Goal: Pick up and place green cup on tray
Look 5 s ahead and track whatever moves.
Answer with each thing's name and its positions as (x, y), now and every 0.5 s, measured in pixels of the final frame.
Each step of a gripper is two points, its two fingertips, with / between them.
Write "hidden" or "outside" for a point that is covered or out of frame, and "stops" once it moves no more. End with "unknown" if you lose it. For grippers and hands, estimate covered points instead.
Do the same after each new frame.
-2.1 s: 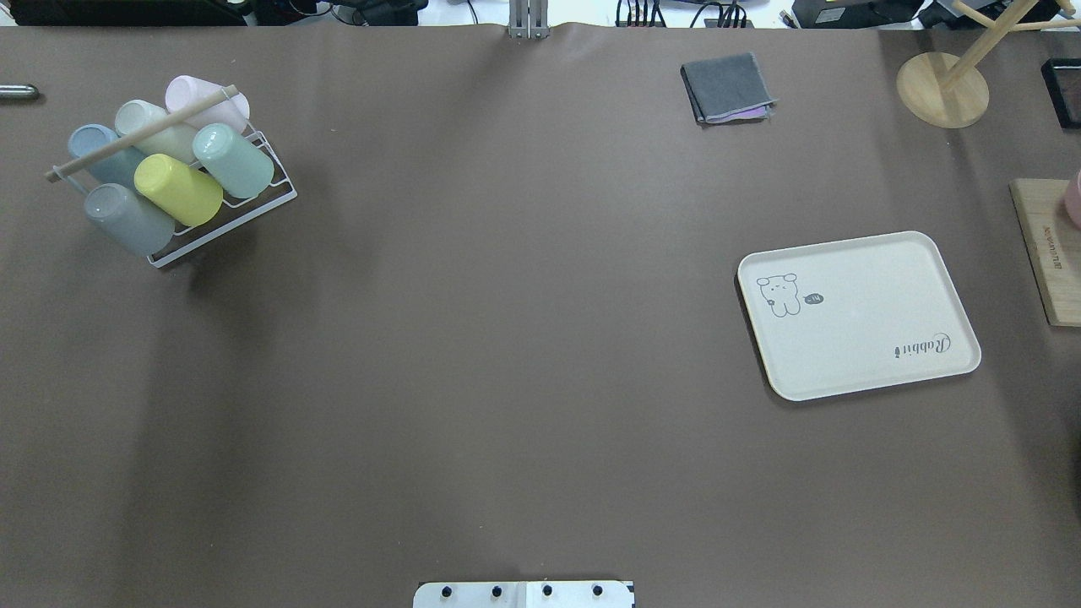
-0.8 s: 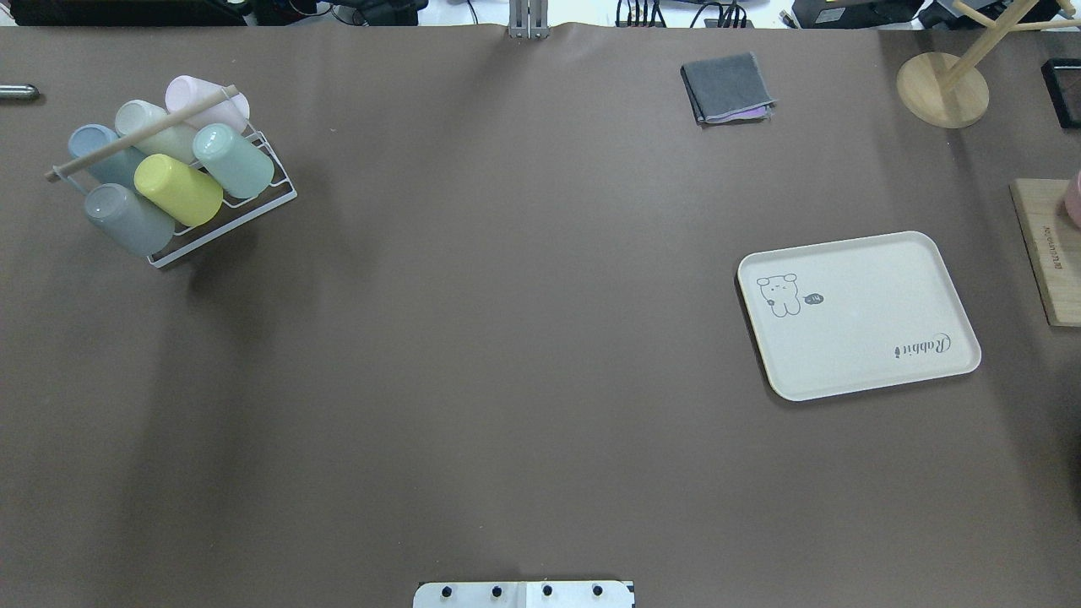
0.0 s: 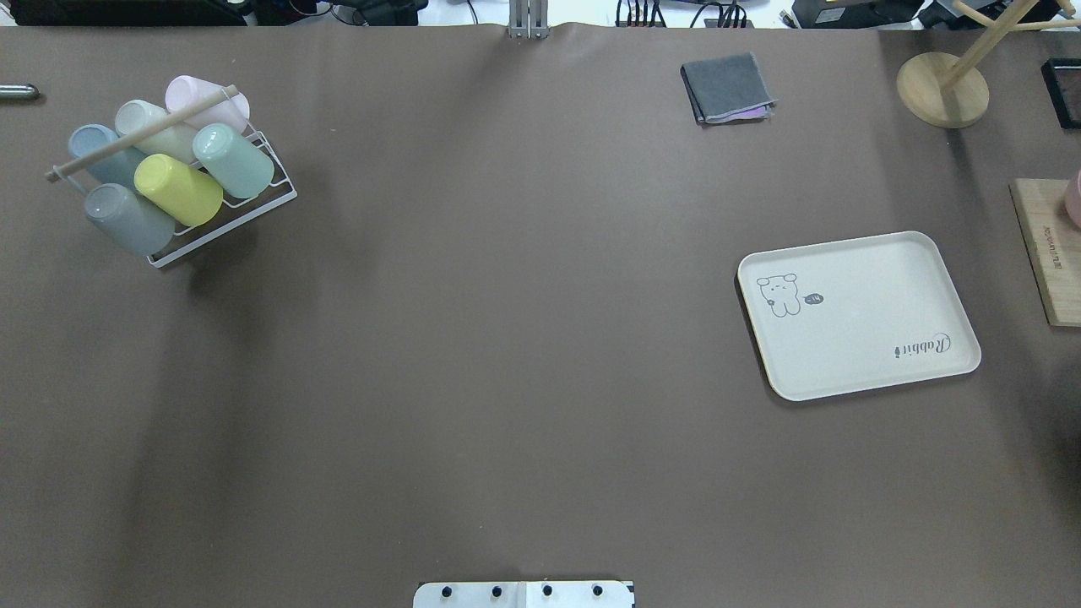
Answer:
robot's left gripper: outside outside outside outside outside (30, 123)/(72, 183) (115, 100)/(151, 171) (205, 109)/(238, 185) (218, 77)/(234, 158) (225, 46)/(213, 122) (247, 73)/(206, 132)
robot's right gripper: outside outside (1048, 261)/outside (1012, 258)/(1079, 257) (996, 256)/(1060, 256) (962, 257)/(1024, 260) (927, 261)/(984, 261) (917, 262)/(969, 263) (932, 277)/(973, 278) (935, 281)/(971, 282) (935, 284)/(967, 285)

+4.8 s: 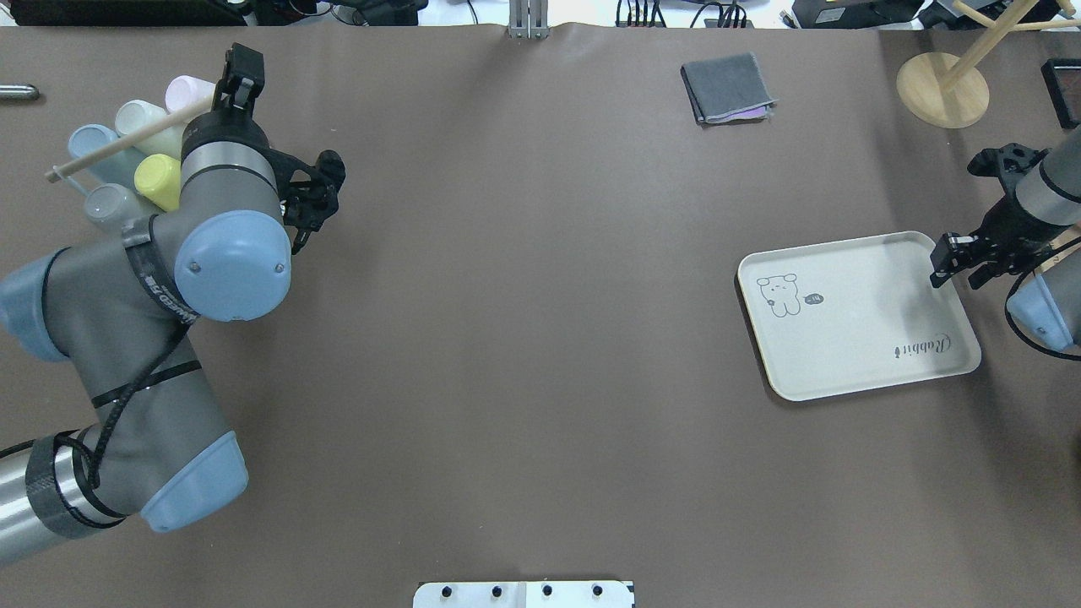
white rabbit tray: (858, 316) (857, 314) (849, 302) (837, 301) (793, 303) (726, 300) (660, 293) (623, 295) (588, 299) (561, 311) (533, 323)
robot's left gripper: (237, 59)/(211, 127) (252, 86)/(202, 137) (240, 115)/(183, 158) (244, 133)/(188, 171) (252, 137)/(198, 173) (256, 133)/(202, 168) (261, 129)/(207, 162) (261, 131)/(208, 164) (258, 133)/(209, 164) (257, 135)/(209, 165) (249, 136)/(212, 159)
robot's right gripper: (934, 283)/(971, 284) (936, 285)/(962, 285) (945, 286)/(950, 286) (939, 286)/(942, 286) (910, 277)/(912, 277) (824, 268)/(826, 268) (760, 261)/(762, 261) (727, 262)/(730, 262) (690, 269)/(693, 270) (662, 288)/(665, 288) (636, 302)/(639, 302)

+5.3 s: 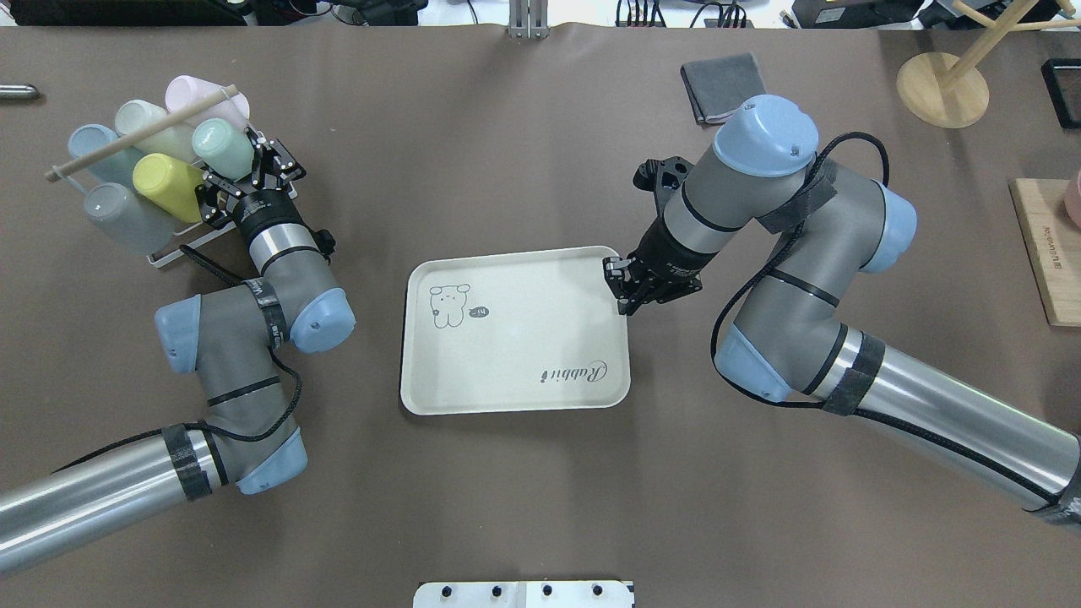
green cup: (230, 154) (217, 148) (204, 137) (203, 118) (224, 109) (263, 111) (338, 170) (397, 229) (454, 280) (508, 313) (531, 322)
white rabbit tray: (515, 331) (519, 345) (522, 355) stops
robot's left gripper: (249, 133)/(211, 156) (240, 128)/(200, 150) (225, 120)/(180, 140) (228, 96)/(180, 116) (251, 79)/(208, 104) (299, 87)/(265, 114) (369, 148)/(347, 177) (414, 195)/(405, 237) (478, 260)/(479, 311) (527, 297)/(535, 346) (550, 310)/(564, 353)
robot's right gripper: (624, 308)/(627, 308) (628, 325)/(631, 326) (625, 329)/(650, 332) (637, 297)/(695, 305) (713, 251)/(774, 257) (848, 211)/(913, 210) (1009, 223)/(1079, 217) outside outside outside outside

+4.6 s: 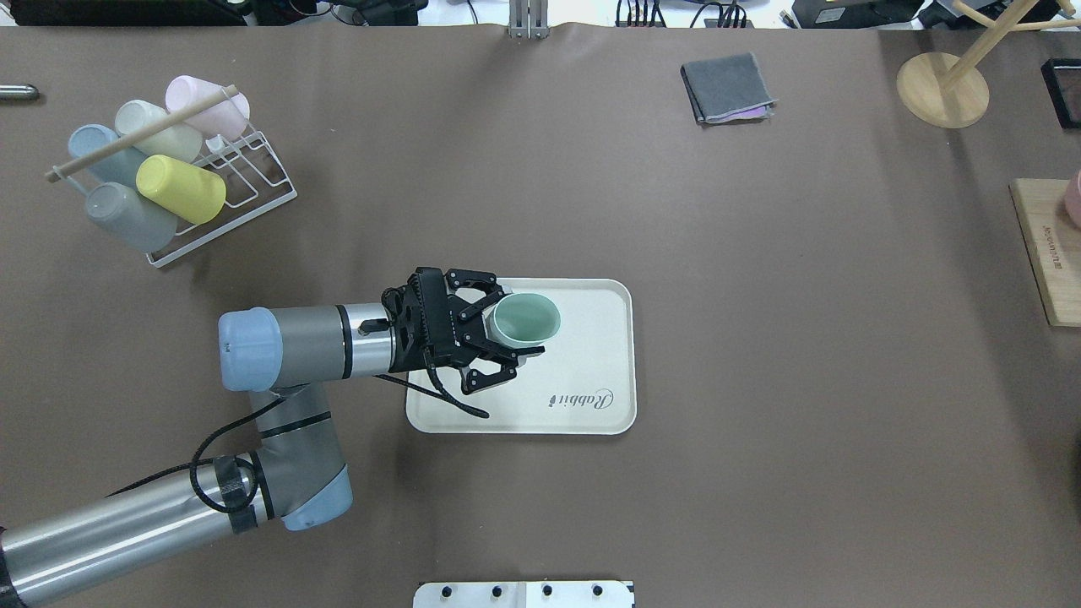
green cup: (522, 321) (534, 322) (543, 325) (545, 331) (541, 333) (537, 336) (528, 339) (513, 341) (501, 344) stops
robot's left gripper: (533, 302)/(543, 349) (552, 309)/(567, 351) (547, 308)/(564, 347) (550, 315)/(567, 354) (547, 318)/(563, 357) (541, 320)/(556, 360) (540, 322)/(555, 362) (531, 320)/(547, 363) (499, 314)/(520, 370) (503, 314)/(524, 372) (527, 303)/(552, 364)

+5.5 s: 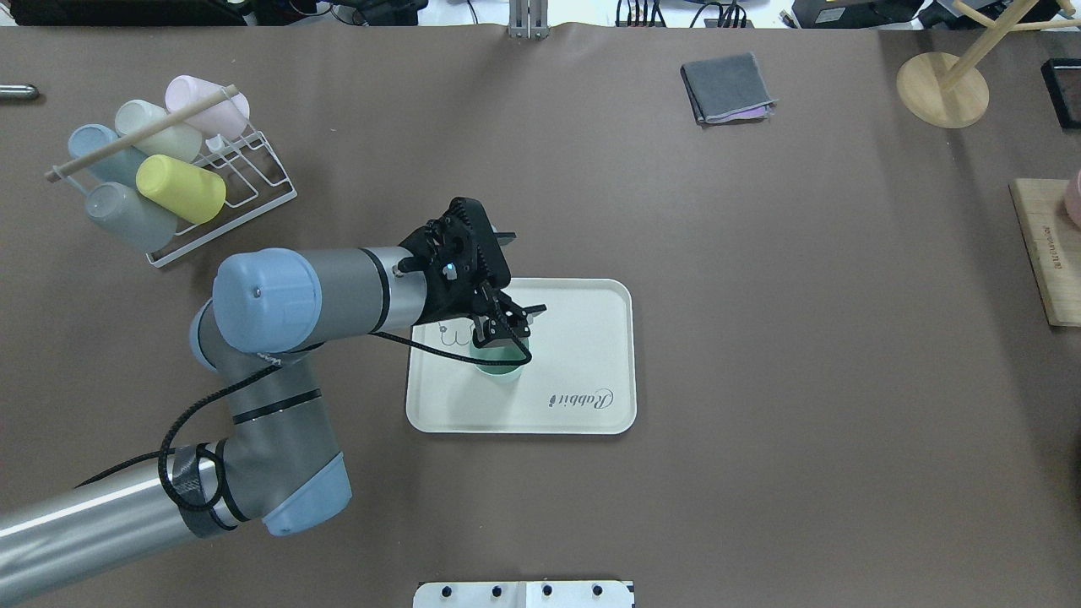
robot's left gripper: (511, 238)/(538, 304) (401, 130)/(432, 203) (294, 81)/(334, 153) (135, 68)/(186, 130) outside outside outside outside outside outside outside

